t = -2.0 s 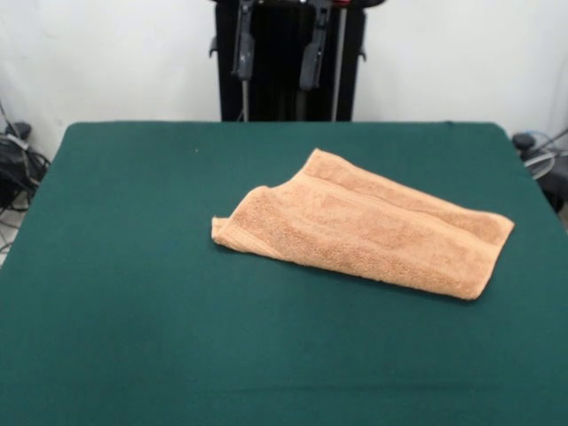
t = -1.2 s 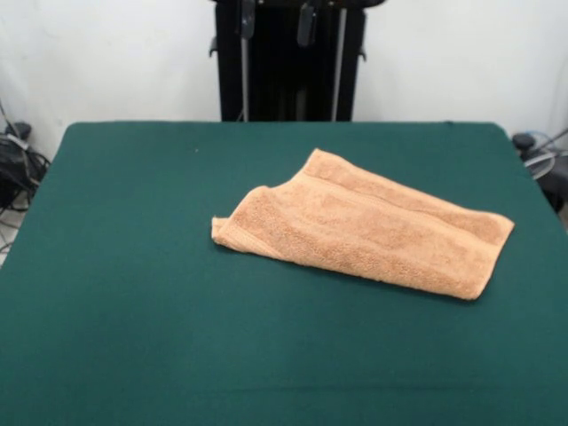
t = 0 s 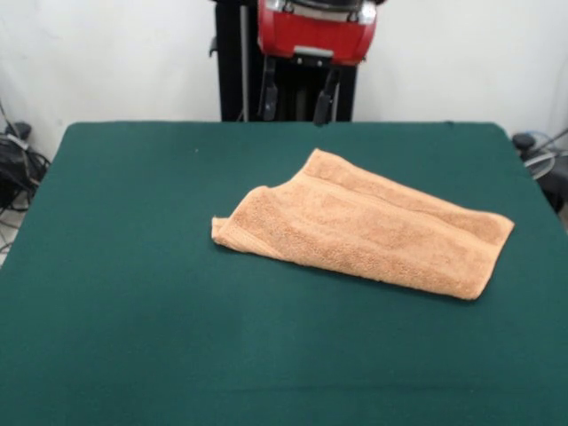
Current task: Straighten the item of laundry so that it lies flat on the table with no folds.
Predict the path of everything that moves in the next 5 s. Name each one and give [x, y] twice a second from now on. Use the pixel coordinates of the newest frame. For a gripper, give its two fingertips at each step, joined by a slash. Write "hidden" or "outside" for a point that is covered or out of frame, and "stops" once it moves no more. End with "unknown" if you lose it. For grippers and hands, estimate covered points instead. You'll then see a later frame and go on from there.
gripper: [316, 122]/[277, 119] [326, 153]/[289, 150] [340, 174]/[303, 170] [329, 188]/[293, 184] [318, 192]/[283, 187] [304, 187]/[269, 181] [290, 182]/[256, 176] [293, 187]/[259, 180] [293, 191]/[260, 184] stops

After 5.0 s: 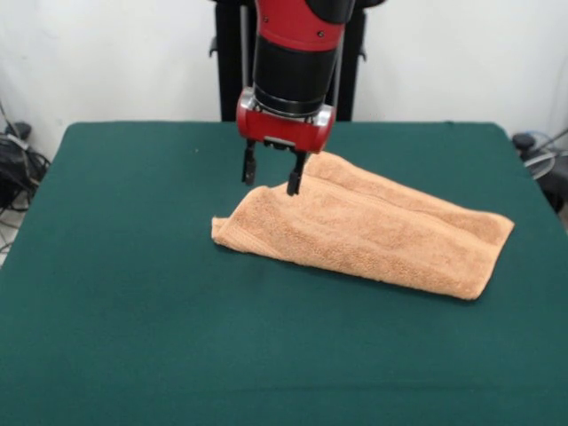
gripper: [289, 191]/[256, 184] [288, 191]/[256, 184] [287, 191]/[255, 184] [265, 200]/[232, 192] [234, 218]/[202, 209] [250, 211]/[219, 203] [265, 210]/[233, 203] [275, 210]/[243, 203] [316, 185]/[284, 180] [324, 158]/[293, 152] [289, 150]/[260, 142]

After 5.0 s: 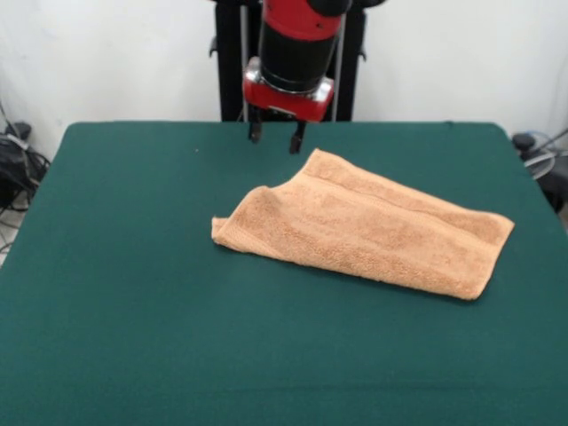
gripper: [293, 150]/[264, 143] [267, 168]/[238, 159] [244, 194]/[216, 182] [238, 194]/[211, 181] [253, 184]/[228, 171] [277, 170]/[252, 158] [284, 180]/[260, 169] [293, 197]/[268, 187] [300, 204]/[274, 195] [300, 203]/[274, 194] [311, 199]/[283, 190]

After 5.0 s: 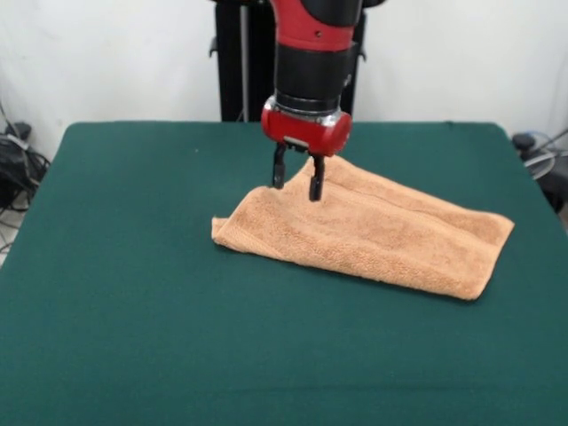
gripper: [311, 198]/[284, 190] [301, 184]/[275, 175] [287, 175]/[261, 165] [260, 183]/[236, 172] [253, 185]/[231, 175] [259, 196]/[235, 187] [271, 190]/[246, 183] [282, 177]/[255, 171] [283, 176]/[255, 171] [283, 178]/[256, 173] [291, 185]/[264, 179]

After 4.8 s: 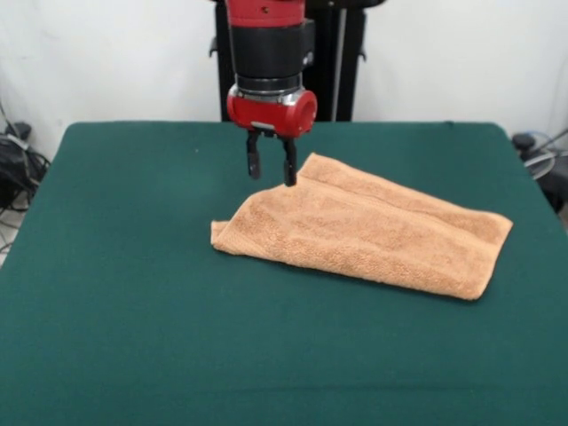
gripper: [288, 182]/[262, 177] [298, 188]/[272, 183] [309, 193]/[284, 188] [306, 204]/[281, 199] [287, 214]/[262, 207] [280, 200]/[254, 192] [273, 185]/[246, 176] [252, 192]/[226, 183] [239, 197]/[214, 188] [246, 205]/[221, 197] [257, 201]/[231, 194]

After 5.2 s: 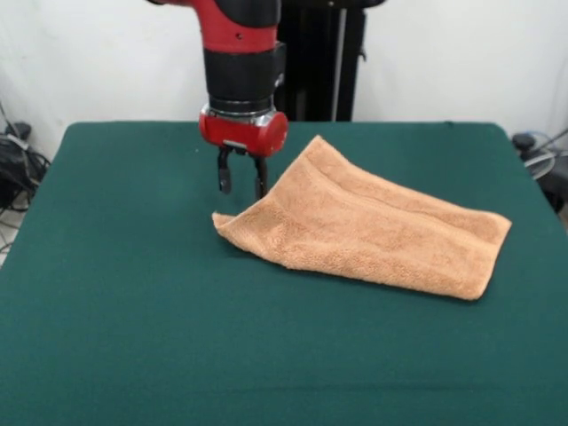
gripper: [262, 197]/[235, 191] [277, 198]/[249, 194] [295, 197]/[267, 194] [301, 198]/[273, 195] [316, 195]/[288, 193] [304, 190]/[276, 185] [275, 192]/[247, 186] [251, 206]/[225, 198] [245, 211]/[221, 203] [256, 213]/[232, 206] [272, 197]/[246, 192]

